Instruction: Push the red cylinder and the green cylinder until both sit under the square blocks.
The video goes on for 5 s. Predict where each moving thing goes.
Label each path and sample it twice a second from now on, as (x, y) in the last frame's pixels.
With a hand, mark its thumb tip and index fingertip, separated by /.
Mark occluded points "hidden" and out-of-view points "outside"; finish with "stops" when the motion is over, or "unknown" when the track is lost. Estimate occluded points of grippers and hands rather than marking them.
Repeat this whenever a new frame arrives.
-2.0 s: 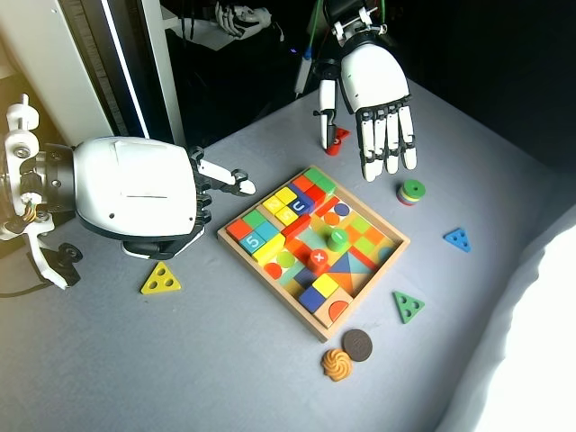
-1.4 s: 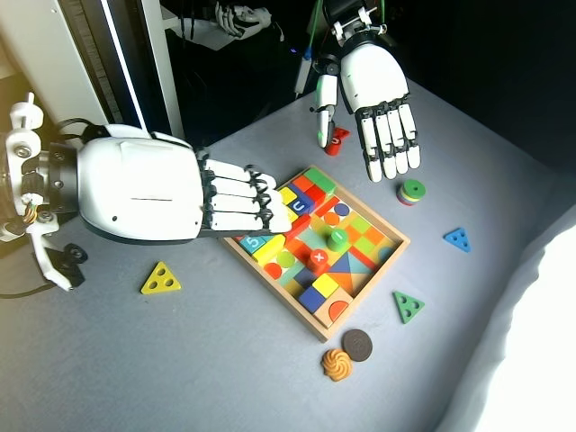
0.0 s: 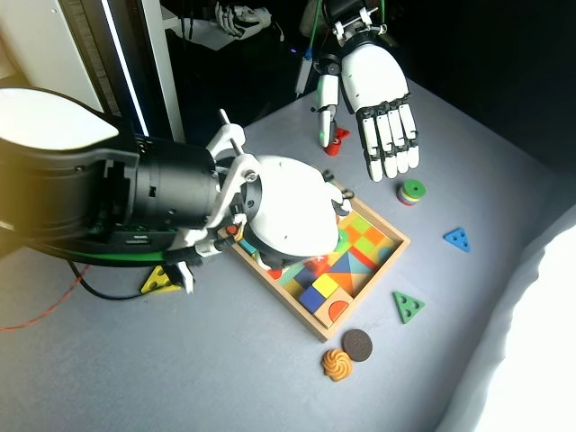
red cylinder with white cross: (318, 261) hidden hidden hidden hidden hidden hidden hidden (292, 259) (276, 264) (274, 266)
left robot hand: (308, 210)/(347, 210) (303, 233)/(341, 235) (298, 243)/(329, 246) (298, 248)/(330, 252) (301, 251)/(332, 253) (299, 251)/(328, 255) (296, 252)/(327, 255) (287, 253)/(320, 255) (262, 251)/(299, 255) (244, 253)/(282, 257) (241, 254)/(279, 260)

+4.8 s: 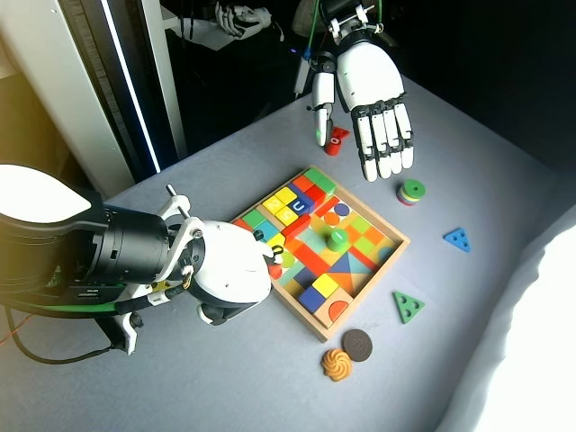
left robot hand: (239, 255)/(278, 260) (244, 253)/(281, 261) (271, 238)/(306, 242) (309, 220)/(343, 222) (318, 220)/(351, 223) (319, 225)/(351, 230) (316, 228)/(348, 234) (304, 232)/(337, 237) (286, 237)/(321, 242) (267, 240)/(302, 247) (254, 241)/(291, 248)

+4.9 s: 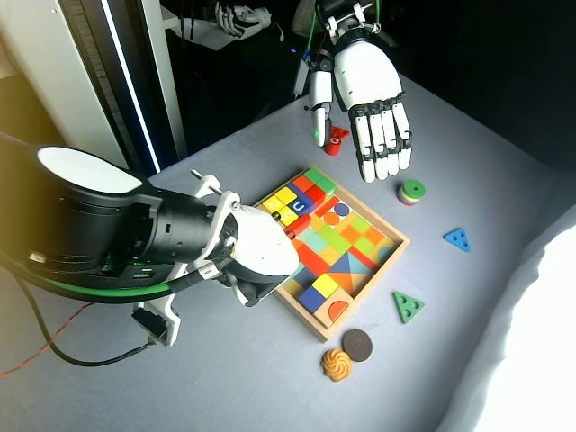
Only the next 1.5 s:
left robot hand: (253, 242)/(289, 249) (258, 239)/(298, 244) (264, 235)/(307, 240) (268, 232)/(314, 236)

